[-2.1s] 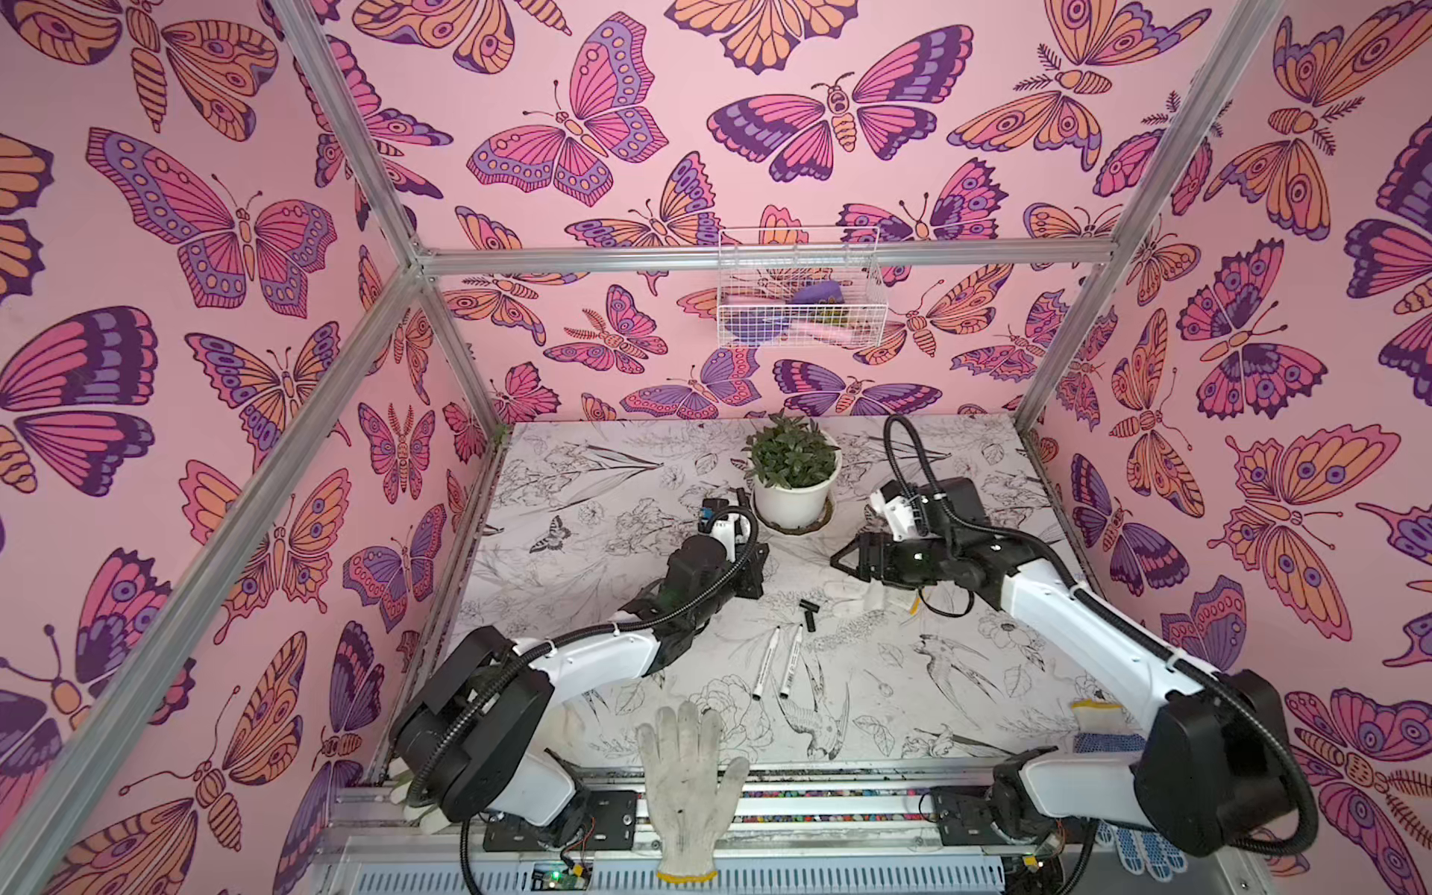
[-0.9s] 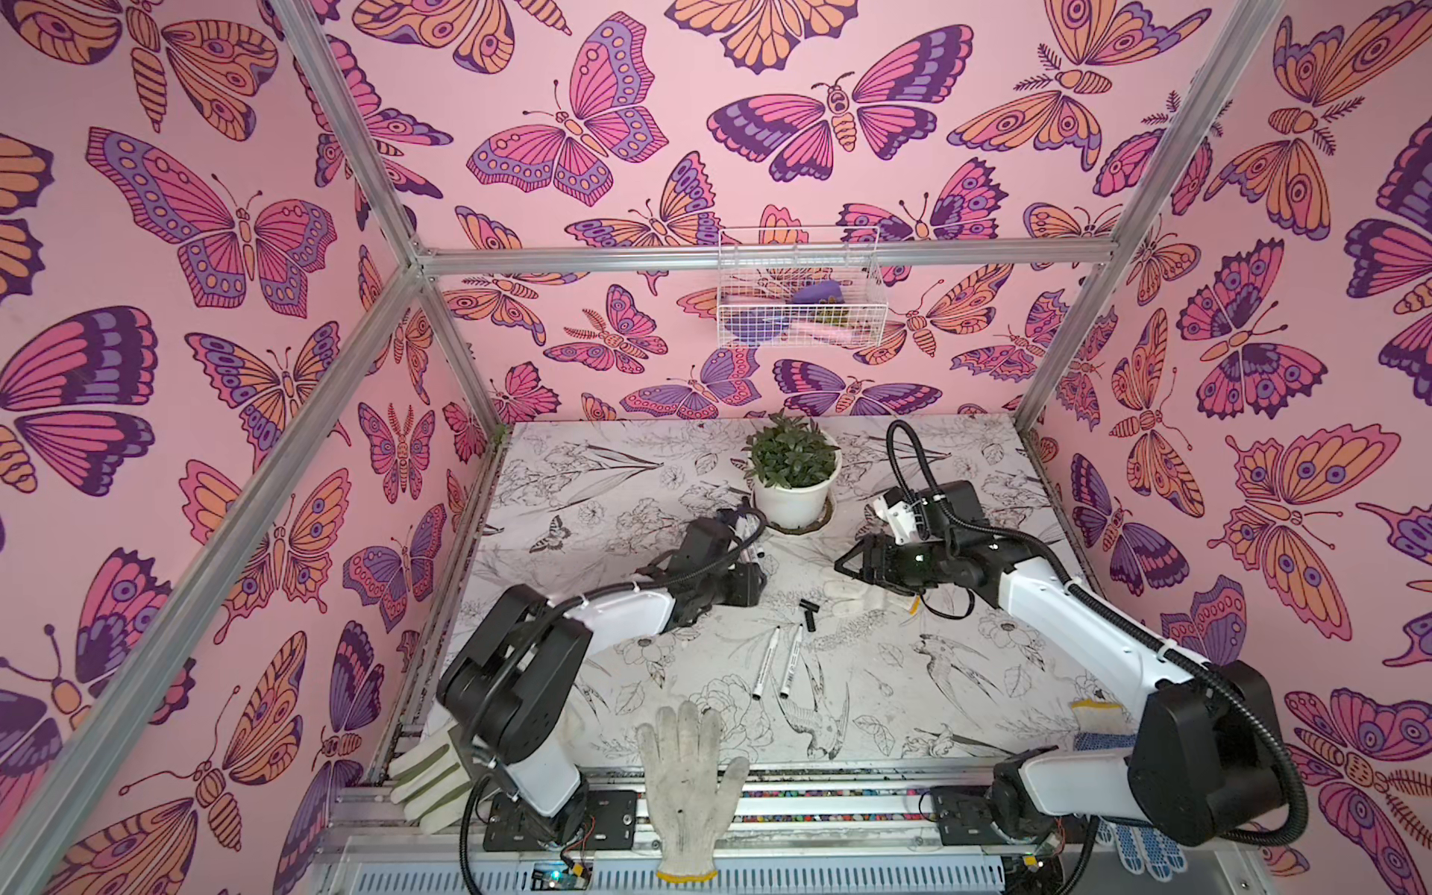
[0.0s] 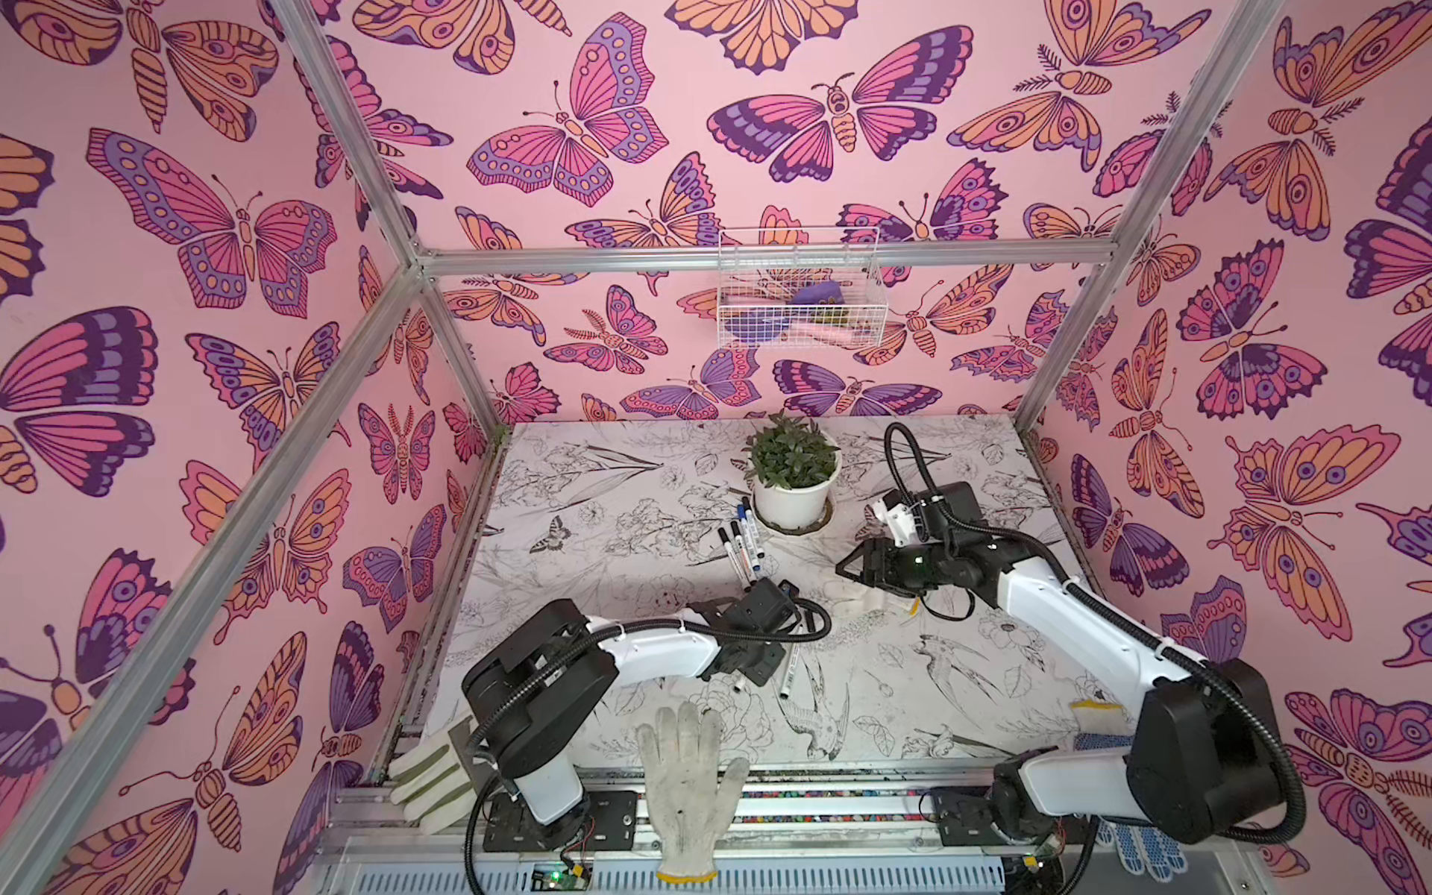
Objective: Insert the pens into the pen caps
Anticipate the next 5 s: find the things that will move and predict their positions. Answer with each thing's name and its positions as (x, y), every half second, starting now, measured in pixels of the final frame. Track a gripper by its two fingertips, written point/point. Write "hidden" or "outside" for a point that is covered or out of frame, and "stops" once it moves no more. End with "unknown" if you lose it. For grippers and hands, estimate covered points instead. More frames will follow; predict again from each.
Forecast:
white marker pen: hidden (763, 633) (788, 593) (800, 586) (807, 582) (809, 580) (807, 578) (804, 576) (754, 567) (745, 566) (741, 568)
left gripper: (761, 671)/(772, 667) (774, 640)/(783, 633) (790, 604)/(799, 600) (804, 595)/(813, 591) (811, 591)/(820, 587) (814, 591)/(823, 586) (810, 592)/(819, 587) (804, 593)/(813, 588) (754, 583)/(765, 580) (745, 582)/(757, 580) (741, 584)/(752, 582)
right gripper: (835, 564)/(835, 571) (835, 564)/(835, 571) (821, 562)/(821, 568) (818, 567)/(818, 574) (818, 565)/(818, 575) (821, 562)/(821, 575) (821, 559)/(822, 571) (821, 556)/(823, 565) (809, 588)/(811, 597) (804, 605)/(810, 625) (803, 611)/(812, 631)

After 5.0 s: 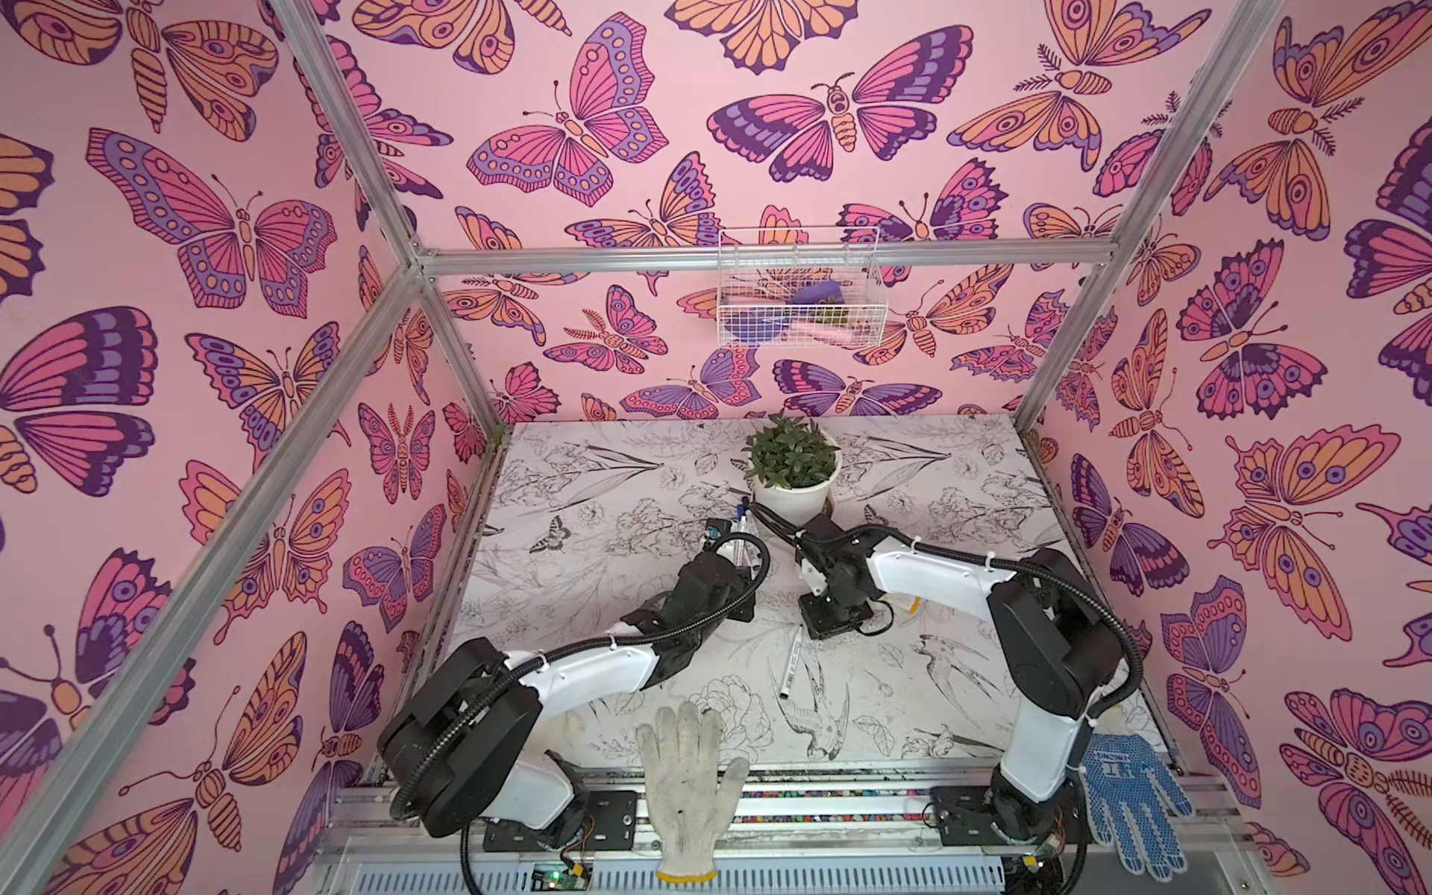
right gripper: (803, 611)/(812, 631) (803, 610)/(812, 629) (803, 605)/(811, 623) (805, 599)/(812, 616) (810, 592)/(816, 608) (816, 585)/(820, 599) (822, 595)/(823, 612) stops

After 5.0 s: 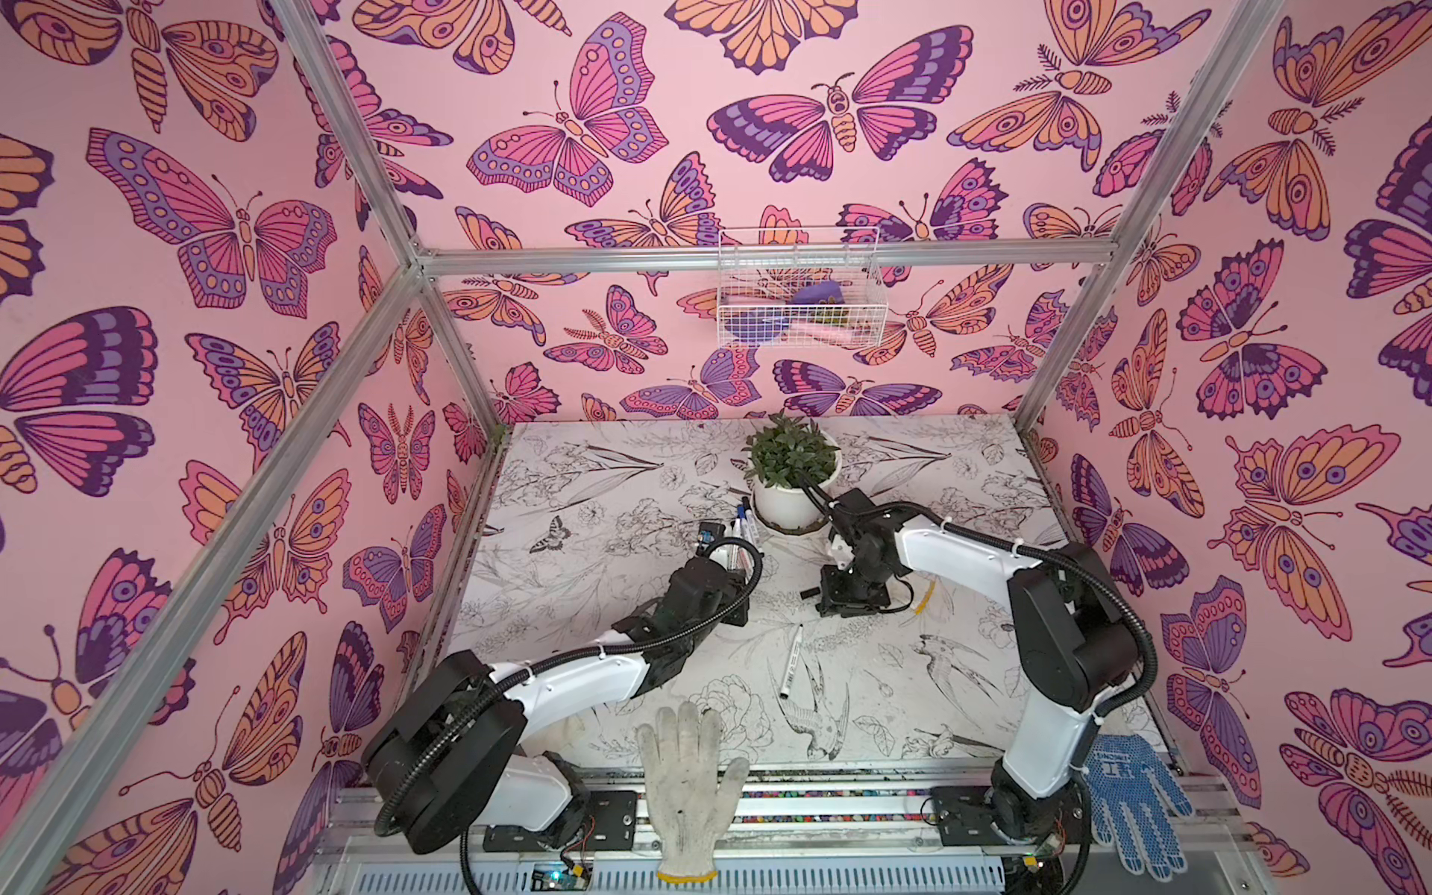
white marker pen: (736, 571) (736, 571) (736, 571) (736, 571) (743, 573) (797, 580) (801, 579) (801, 575) (801, 575) (799, 575) (802, 557)
black pen cap: (826, 611) (823, 604) (821, 602) (821, 600) (823, 597) (828, 533) (814, 532) (823, 528) (819, 528) (814, 535) (814, 515)
left gripper: (736, 586)/(747, 584) (736, 586)/(747, 584) (736, 586)/(747, 584) (736, 586)/(747, 584) (741, 591)/(752, 588) (794, 591)/(805, 595) (801, 588)/(812, 593) (801, 586)/(812, 591) (801, 586)/(812, 591) (801, 586)/(812, 591) (813, 572)/(816, 587)
right gripper: (821, 593)/(821, 611) (814, 591)/(819, 606) (808, 588)/(817, 604) (805, 588)/(819, 602) (812, 588)/(821, 597) (823, 526)/(826, 535) (810, 525)/(811, 534) (819, 521)/(819, 530) (814, 521)/(814, 530) (810, 528)/(810, 537) (813, 510)/(813, 519)

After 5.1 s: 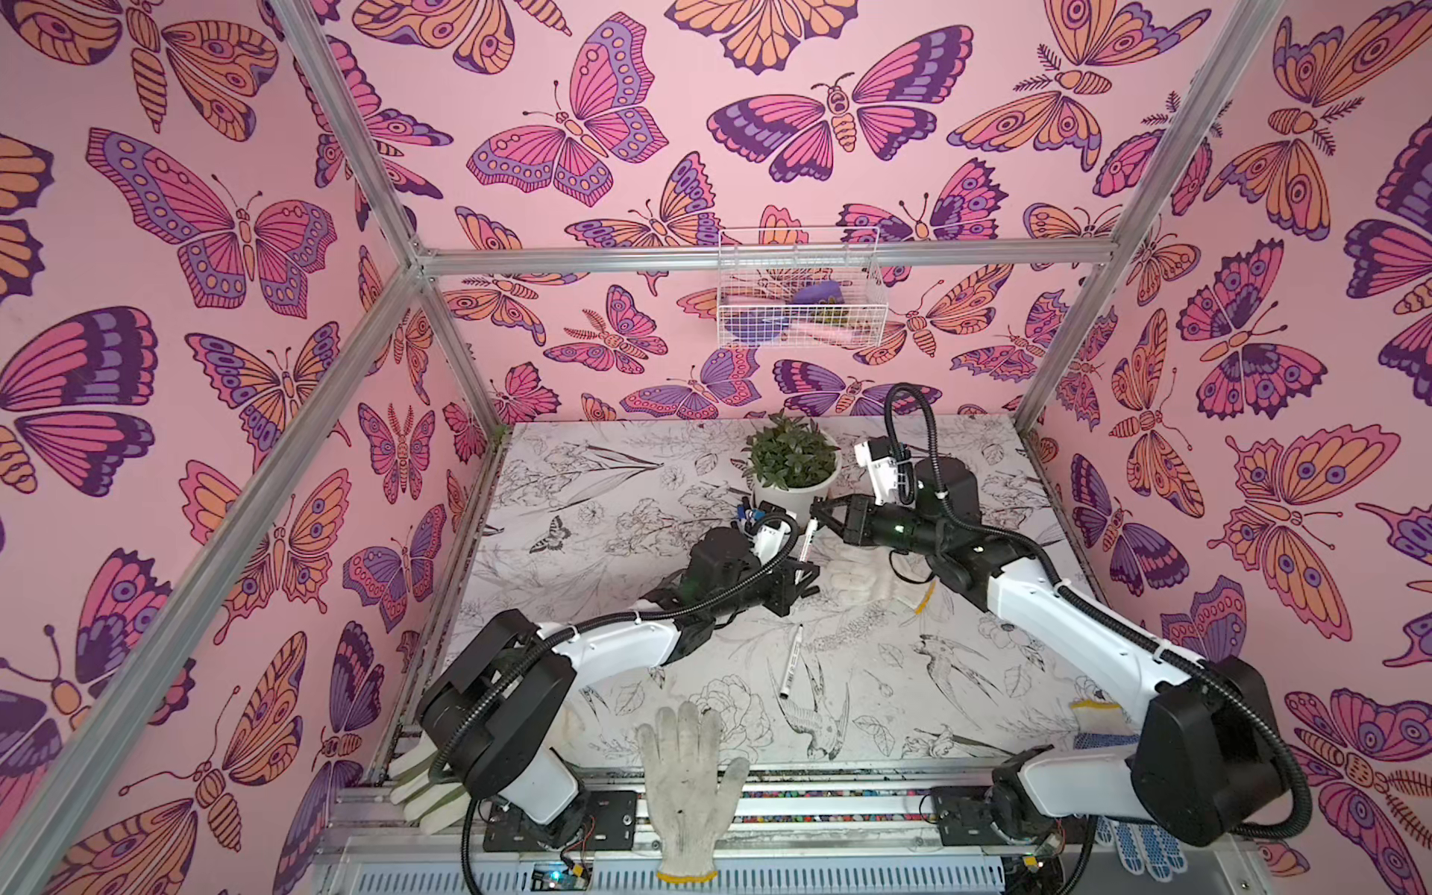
black pen cap: (814, 510) (812, 502) (812, 504) (814, 513) (820, 519) (829, 515) (825, 524) (824, 527) (821, 534) stops
right gripper: (814, 506)/(814, 515) (810, 496)/(810, 505) (810, 497)/(810, 506) (813, 506)/(813, 515) (820, 512)/(820, 521) (827, 509)/(827, 518) (823, 520)/(823, 529) (820, 522)/(820, 531) (816, 530)/(816, 539) stops

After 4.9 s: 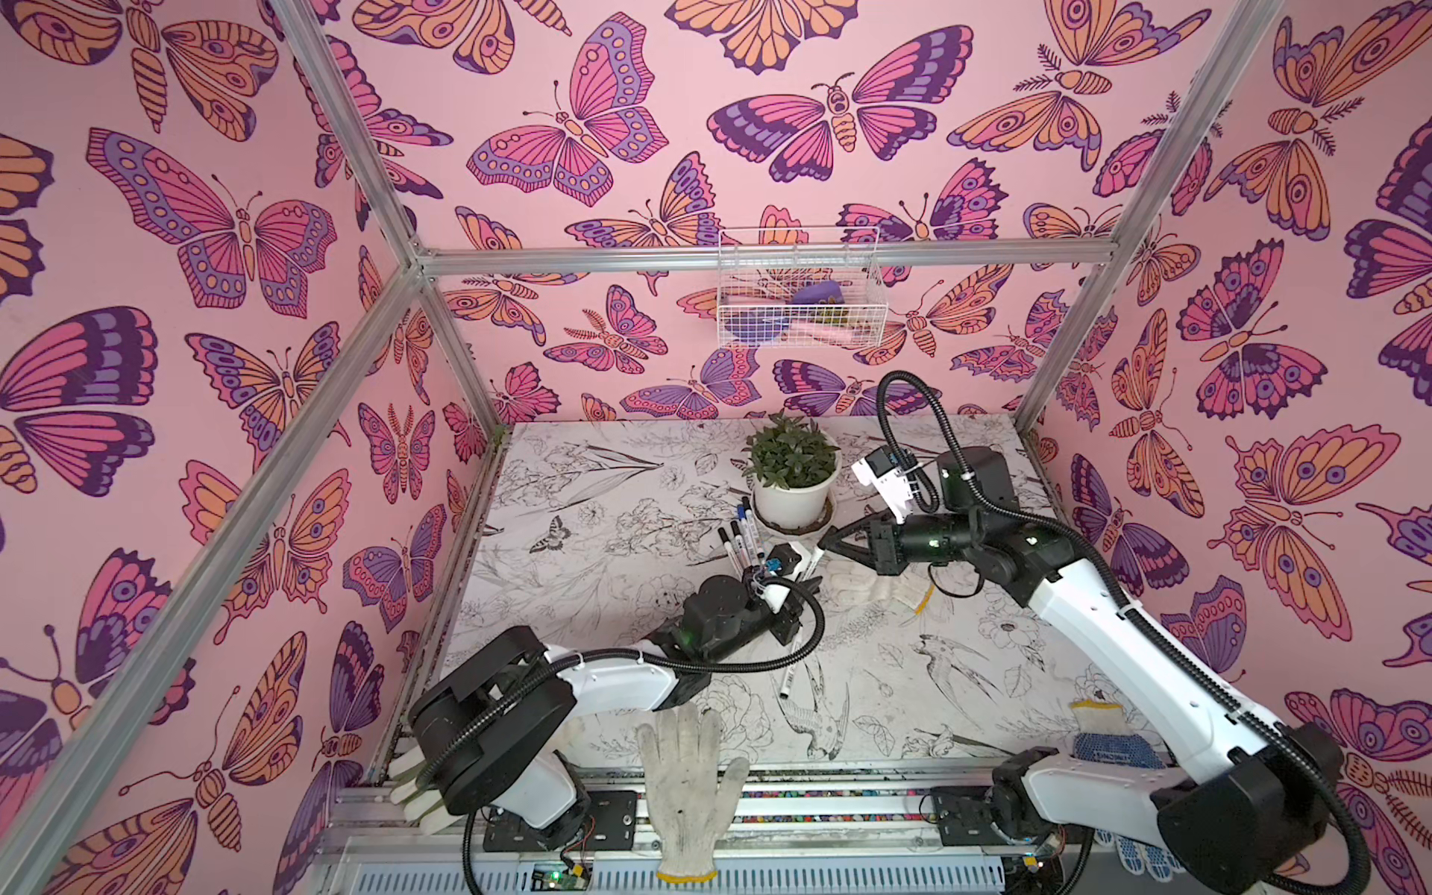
white marker pen: (801, 575) (801, 574) (799, 569) (799, 568) (799, 569) (798, 571) (794, 580) (787, 589) (782, 595) (776, 602) (772, 604)
black pen cap: (823, 541) (822, 541) (817, 537) (816, 537) (814, 538) (814, 542) (809, 551) (801, 560) (796, 564) (791, 571) (788, 573)
left gripper: (805, 577)/(817, 584) (805, 578)/(816, 584) (803, 579)/(815, 586) (803, 580)/(814, 586) (803, 580)/(814, 587) (801, 582)/(812, 589) (794, 589)/(805, 596) (790, 598)/(801, 604) (785, 603)/(796, 609) (779, 609)/(790, 615) (775, 611)/(786, 618)
right gripper: (817, 537)/(817, 546) (818, 539)/(818, 548) (825, 547)/(825, 556) (820, 527)/(820, 537) (810, 524)/(810, 535) (808, 524)/(812, 535) (805, 533)/(807, 545) (796, 546)/(798, 558) (791, 553)/(794, 564) (785, 559)/(789, 571) (781, 562)/(786, 573)

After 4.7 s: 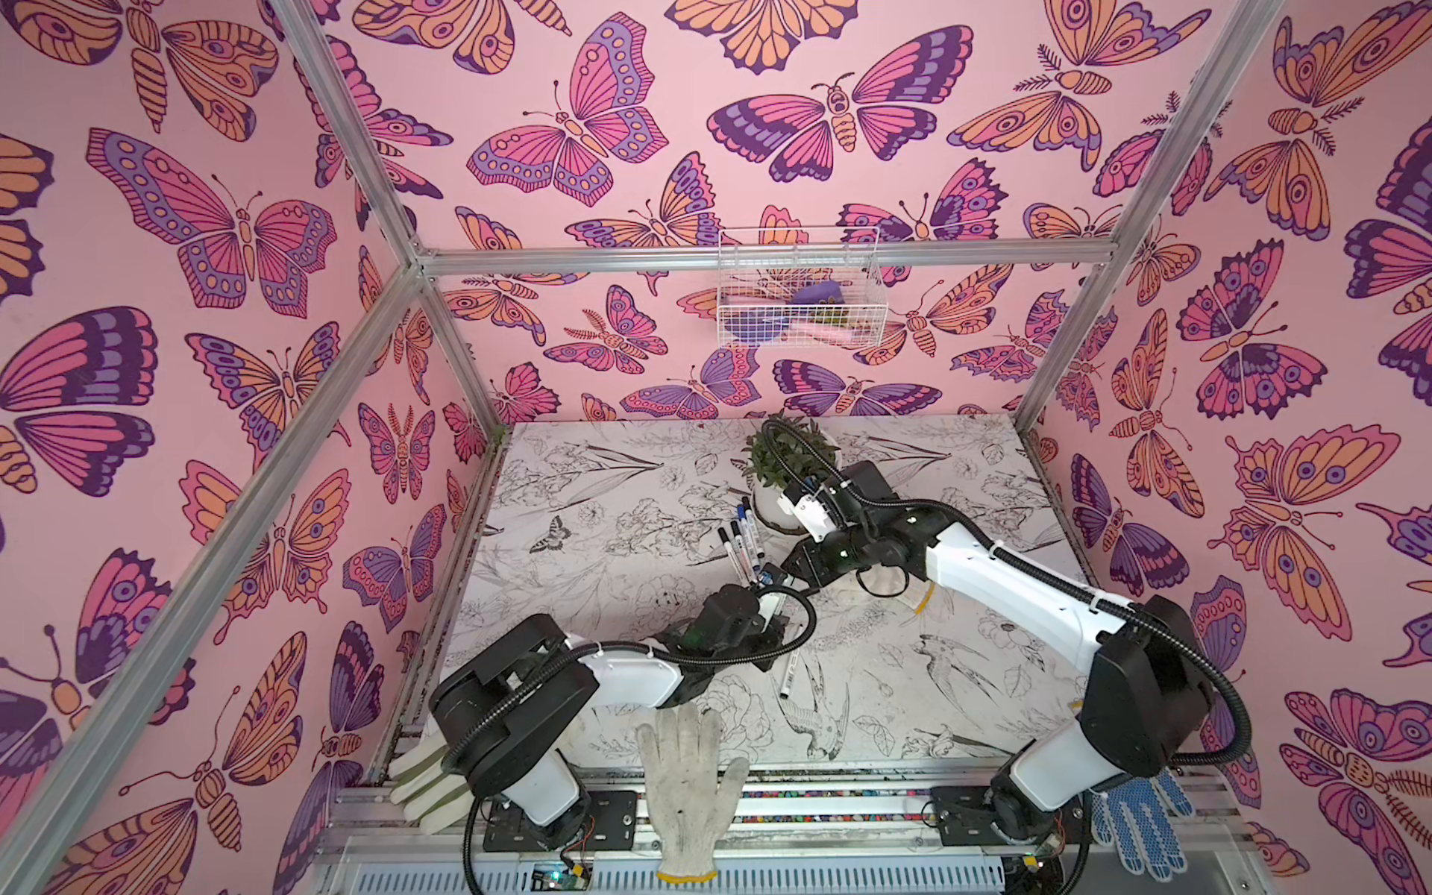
white marker pen: (774, 604) (772, 604) (783, 597) (794, 584) (772, 564) (757, 561) (743, 563) stops
black pen cap: (790, 573) (788, 573) (795, 566) (800, 554) (771, 536) hidden hidden (727, 539) hidden (727, 539) (727, 539)
left gripper: (776, 611)/(788, 618) (774, 611)/(785, 618) (786, 607)/(797, 613) (798, 598)/(809, 603) (782, 577)/(795, 583) (762, 575)/(774, 577) (742, 579)/(752, 573) (738, 580)/(749, 566) (735, 594)/(750, 580) (770, 667)/(791, 652) (776, 674)/(792, 664)
right gripper: (783, 562)/(788, 573) (781, 562)/(785, 573) (790, 556)/(793, 567) (803, 542)/(805, 553) (814, 514)/(815, 521) (819, 511)/(819, 519) (823, 516)/(823, 525) (825, 517)/(825, 526) stops

